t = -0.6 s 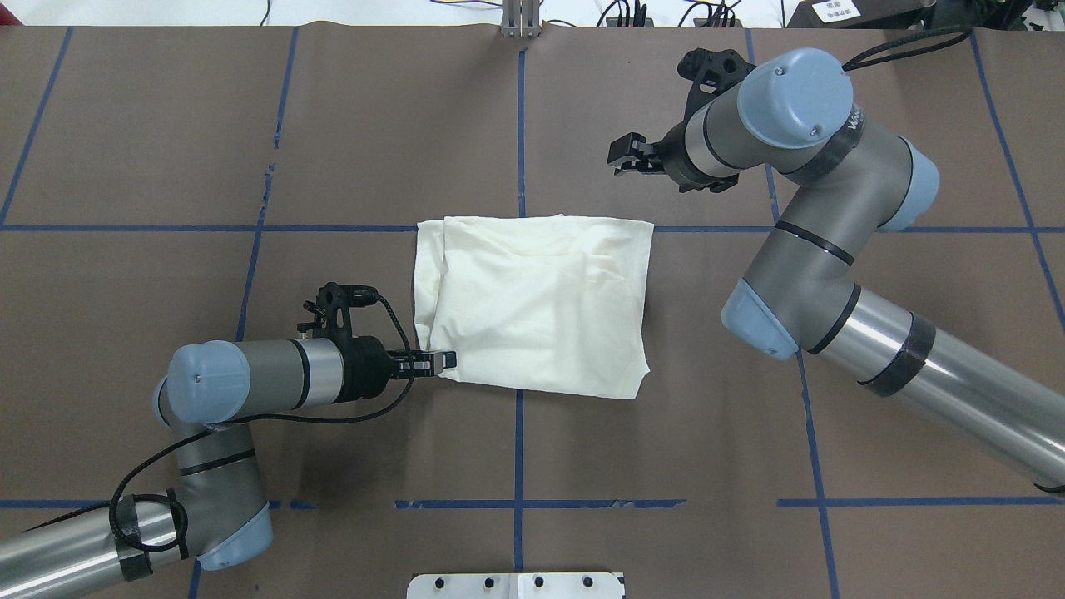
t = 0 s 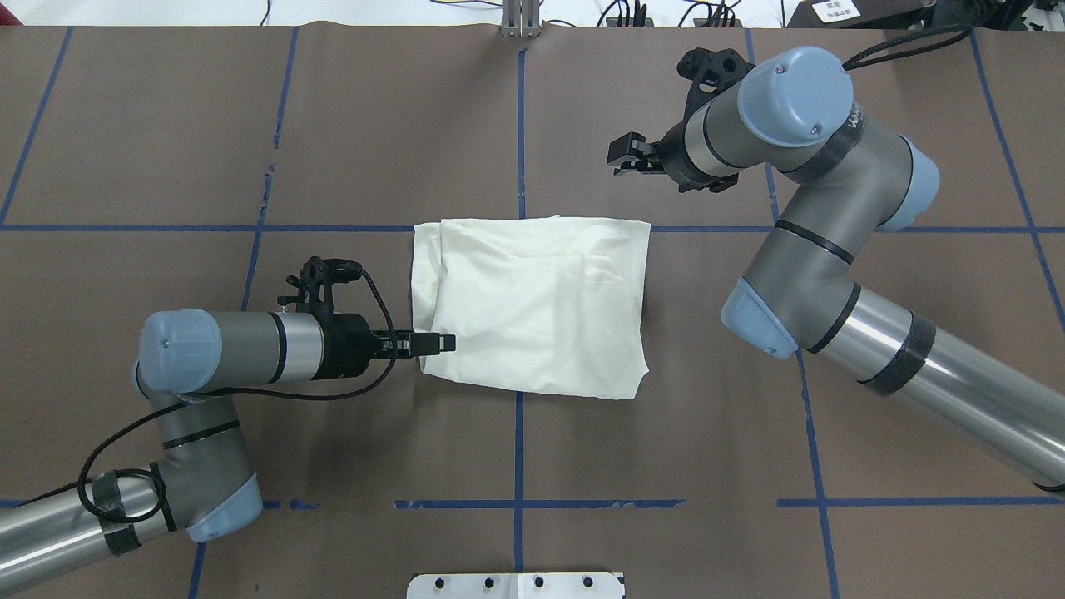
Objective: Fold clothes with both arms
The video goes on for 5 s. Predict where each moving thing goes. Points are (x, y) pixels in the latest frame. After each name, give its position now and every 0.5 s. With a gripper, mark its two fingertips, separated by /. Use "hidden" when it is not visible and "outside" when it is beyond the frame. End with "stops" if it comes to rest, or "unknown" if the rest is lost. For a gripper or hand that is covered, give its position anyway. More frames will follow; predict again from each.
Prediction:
robot's left gripper: (438, 344)/(454, 344) (423, 316)/(464, 313) (441, 321)/(484, 312) (447, 344)/(490, 336) (440, 351)/(483, 343) (441, 344)/(485, 336) (406, 297)/(457, 290) (268, 237)/(334, 249) outside/(69, 212) outside outside
robot's right gripper: (618, 170)/(677, 185) (618, 170)/(677, 185) (619, 171)/(678, 186) (619, 172)/(678, 187) (620, 172)/(679, 187) (623, 172)/(682, 186) (682, 150)/(746, 156) (869, 119)/(939, 109) outside outside outside

